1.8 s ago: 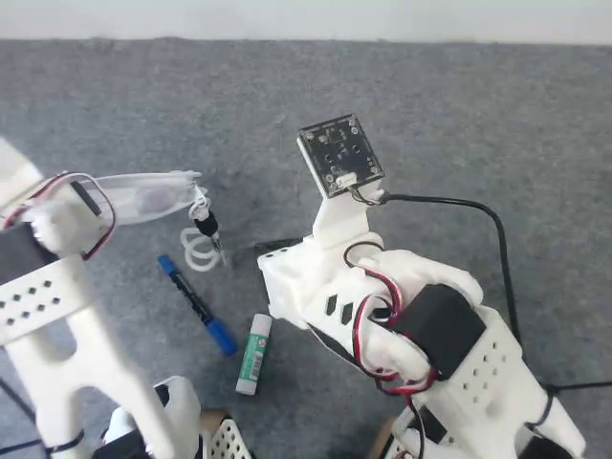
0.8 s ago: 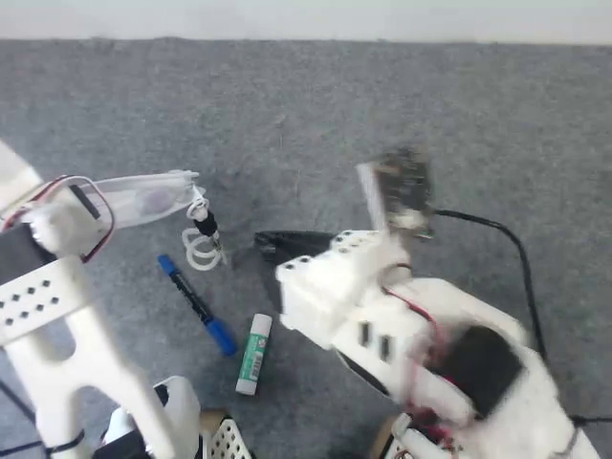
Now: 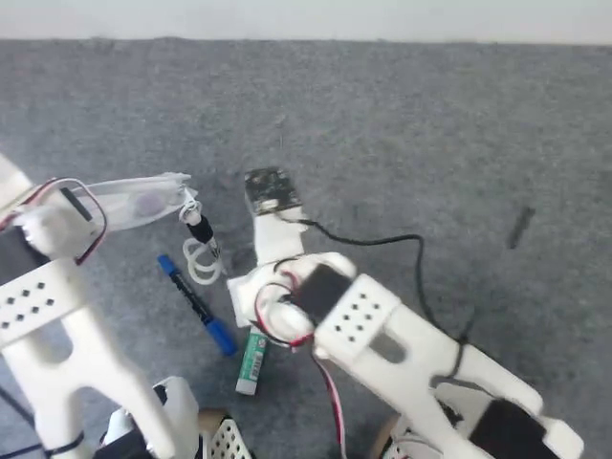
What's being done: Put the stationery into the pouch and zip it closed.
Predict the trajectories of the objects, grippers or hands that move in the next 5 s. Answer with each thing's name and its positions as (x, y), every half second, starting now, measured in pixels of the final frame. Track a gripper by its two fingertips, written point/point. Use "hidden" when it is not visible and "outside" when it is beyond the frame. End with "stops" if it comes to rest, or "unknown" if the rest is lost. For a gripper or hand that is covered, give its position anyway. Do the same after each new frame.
green and white glue stick: (253, 355) (253, 355) (253, 355) (262, 360) (266, 361) (269, 360) (274, 361) (274, 358) (268, 349) (264, 345) (265, 343)
right gripper: (241, 301)/(239, 258) (241, 330)/(260, 295) (243, 337)/(274, 312) (248, 339)/(275, 323) (252, 338)/(275, 327) (255, 336)/(278, 327) (259, 335)/(283, 326) (259, 329)/(284, 320) (251, 315)/(281, 305) (248, 308)/(279, 300) (249, 306)/(281, 297)

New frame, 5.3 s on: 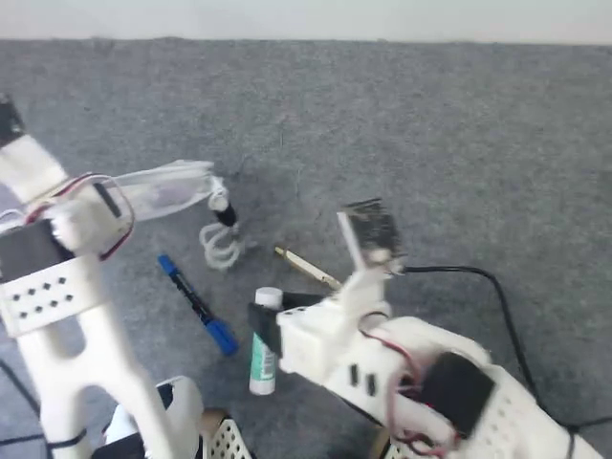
translucent zipper pouch: (148, 193) (183, 190) stops
green and white glue stick: (266, 341) (299, 288) (294, 234) (311, 207) (261, 182) (219, 164) (204, 174) (189, 184) (185, 198) (177, 196) (179, 196)
left gripper: (98, 205)/(97, 197) (129, 196)/(128, 188) (132, 195)/(131, 187) stops
right gripper: (251, 305)/(283, 296) (299, 253)/(336, 245) (295, 207)/(336, 193) (319, 194)/(355, 167) (262, 163)/(295, 141) (212, 141)/(244, 123) (195, 154)/(224, 137) (178, 167)/(205, 150) (167, 200)/(185, 179) (163, 207)/(195, 172) (186, 202)/(197, 191)

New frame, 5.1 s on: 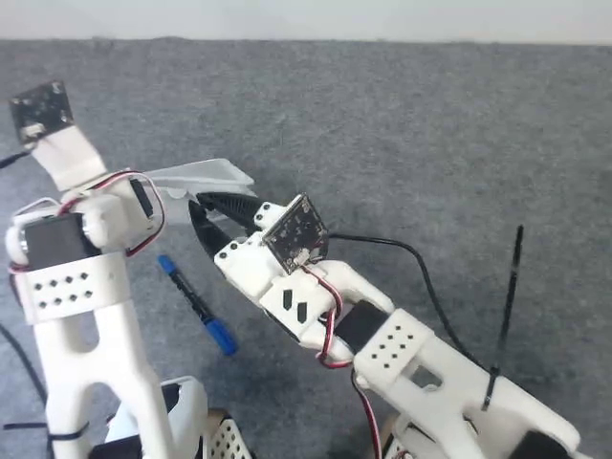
translucent zipper pouch: (185, 192) (185, 192) (185, 192) (175, 195) (150, 201) (121, 209) (94, 212) (84, 212) stops
green and white glue stick: (179, 196) (179, 196) (179, 196) (167, 199) (142, 205) (114, 212) (90, 214) (81, 214) stops
left gripper: (134, 197)/(133, 189) (134, 197)/(133, 189) (134, 197)/(133, 189) (133, 198)/(132, 190) (105, 207)/(104, 200) (71, 219)/(69, 211) (45, 227)/(42, 220) (36, 229)/(33, 222) stops
right gripper: (190, 201)/(198, 195) (208, 217)/(215, 210) (216, 207)/(223, 201) (200, 212)/(208, 206) (204, 222)/(211, 216) (213, 232)/(221, 226) (240, 243)/(248, 235) (273, 259)/(283, 247) (288, 272)/(304, 252) stops

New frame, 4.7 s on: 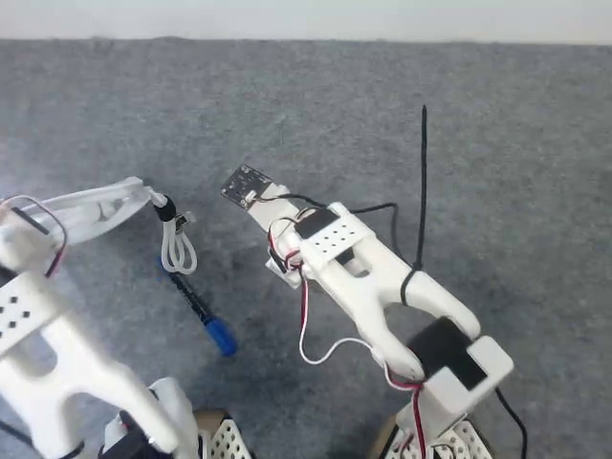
translucent zipper pouch: (84, 212) (84, 212) (84, 212) (84, 212) (84, 212) (108, 200) (123, 193) stops
green and white glue stick: (81, 214) (81, 214) (81, 214) (81, 214) (81, 214) (103, 204) (116, 198) stops
cream and gold pen: (332, 283) (332, 283) (332, 283) (330, 294) (341, 292) (348, 288) (353, 284) (355, 278) hidden (313, 255) (284, 267)
left gripper: (36, 229)/(33, 222) (36, 229)/(33, 222) (36, 229)/(33, 222) (36, 229)/(33, 222) (36, 229)/(33, 222) (60, 217)/(57, 209) (75, 209)/(72, 202) stops
right gripper: (289, 275)/(309, 252) (289, 275)/(308, 251) (291, 273)/(307, 253) (295, 277)/(304, 265) (297, 273)/(306, 261) (299, 265)/(308, 253) (300, 257)/(310, 244) (299, 248)/(311, 234) (275, 250)/(287, 233) (258, 246)/(271, 222) (230, 270)/(245, 238)

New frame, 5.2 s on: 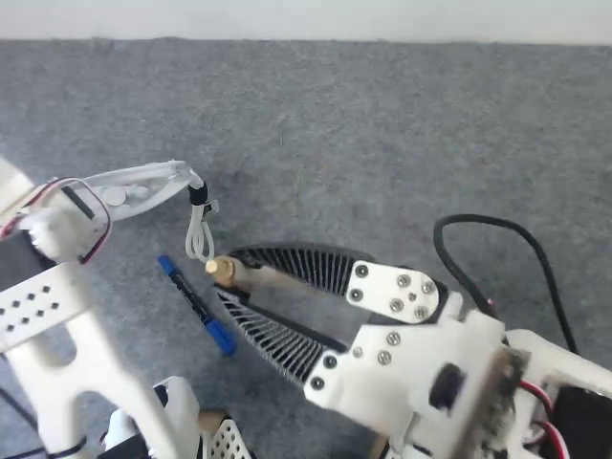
translucent zipper pouch: (124, 192) (124, 192) (124, 192) (124, 192) (124, 192) (121, 193) (120, 194) (107, 194) (98, 193) (98, 196) (99, 199)
green and white glue stick: (118, 197) (118, 197) hidden hidden (118, 197) (115, 197) (114, 198) (102, 199) (93, 200) stops
cream and gold pen: (265, 275) (225, 275) (152, 239) (107, 204) (114, 174) (115, 169) (106, 181) (114, 178) (129, 170) (135, 178) (134, 186)
left gripper: (76, 208)/(74, 201) (76, 208)/(74, 201) (76, 208)/(74, 201) (76, 208)/(74, 201) (76, 208)/(74, 201) (73, 210)/(70, 203) (71, 212)/(68, 204) (63, 215)/(60, 207) (59, 216)/(56, 209) stops
right gripper: (216, 289)/(230, 253) (187, 298)/(208, 255) (104, 258)/(125, 217) (52, 213)/(72, 178) (60, 170)/(76, 143) (64, 162)/(81, 139) (59, 172)/(75, 150) (80, 169)/(96, 150) (116, 156)/(136, 146) (126, 168)/(148, 159) (129, 180)/(155, 162)

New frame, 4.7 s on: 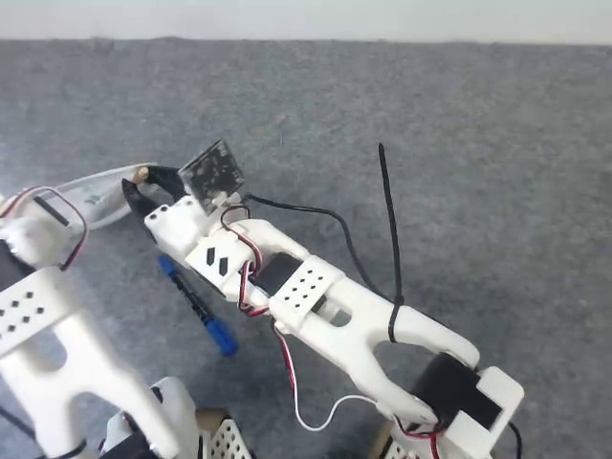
translucent zipper pouch: (98, 198) (99, 199) (99, 200) (95, 202) (84, 207) (44, 230) (21, 240) stops
green and white glue stick: (90, 203) (90, 203) (91, 203) (87, 205) (78, 209) (44, 230) (18, 239) stops
cream and gold pen: (135, 185) (133, 188) (132, 190) (128, 194) (121, 200) (76, 225) (41, 232) stops
left gripper: (55, 218)/(53, 210) (55, 218)/(53, 210) (55, 218)/(53, 210) (51, 220)/(48, 213) (39, 226)/(36, 218) (3, 252)/(0, 246) outside outside outside outside outside
right gripper: (123, 180)/(145, 168) (133, 179)/(161, 158) (142, 179)/(176, 148) (151, 198)/(186, 163) (162, 247)/(186, 218) (168, 290)/(196, 258) (179, 307)/(206, 276) (179, 308)/(204, 280) (180, 310)/(202, 284) (182, 295)/(195, 279) (188, 291)/(198, 278)

